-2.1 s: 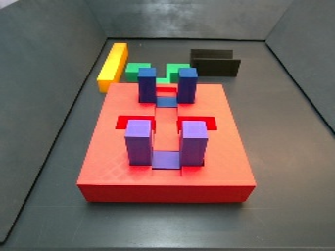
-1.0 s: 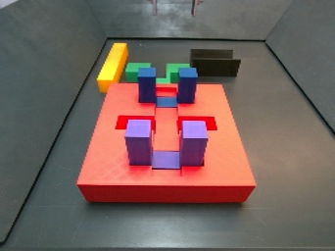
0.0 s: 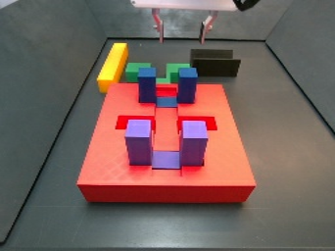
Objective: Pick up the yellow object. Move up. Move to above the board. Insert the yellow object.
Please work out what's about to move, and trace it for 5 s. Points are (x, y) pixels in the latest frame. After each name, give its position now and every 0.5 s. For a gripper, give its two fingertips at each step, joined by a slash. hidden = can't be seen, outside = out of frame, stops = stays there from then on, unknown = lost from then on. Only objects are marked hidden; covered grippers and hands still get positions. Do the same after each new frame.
gripper: (200, 40)/(162, 40) (195, 49)/(158, 47) (171, 33)/(135, 30) (153, 29)/(119, 26) (141, 37)/(108, 35) (136, 45)/(104, 42) (132, 52)/(100, 49) (126, 56)/(95, 53) (127, 60)/(97, 57) (124, 64)/(94, 61) (120, 66)/(90, 63)

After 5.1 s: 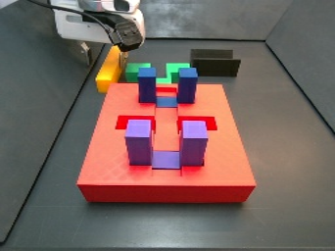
yellow rectangular bar: (110, 67) (108, 67) (102, 68) (100, 69) (100, 68) (100, 61) (88, 27) (72, 1) hidden hidden hidden
gripper: (120, 66)/(90, 63) (121, 68)/(91, 65) (112, 68)/(98, 66) (110, 68)/(97, 67) (107, 69)/(94, 68) (109, 61)/(95, 60) (101, 16)/(85, 15) outside outside outside outside

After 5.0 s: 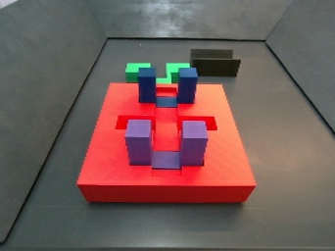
yellow rectangular bar: hidden hidden hidden hidden hidden (192, 60) (184, 67) (173, 78) (162, 91) (162, 96) (166, 96)
gripper: outside outside outside outside (210, 12)/(180, 12) (202, 54)/(174, 53) (196, 64)/(169, 64) (184, 73)/(157, 72) (177, 87)/(151, 85) (175, 92)/(149, 89) (180, 90)/(154, 89)

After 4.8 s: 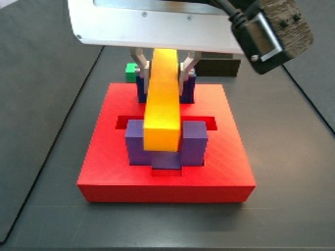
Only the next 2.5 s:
yellow rectangular bar: (163, 95) (171, 97) (165, 107) (166, 115) (167, 123) (167, 125)
gripper: (175, 90)/(150, 89) (181, 92)/(156, 91) (176, 102)/(152, 101) (176, 109)/(152, 108) (176, 119)/(153, 118) (177, 118)/(155, 117)

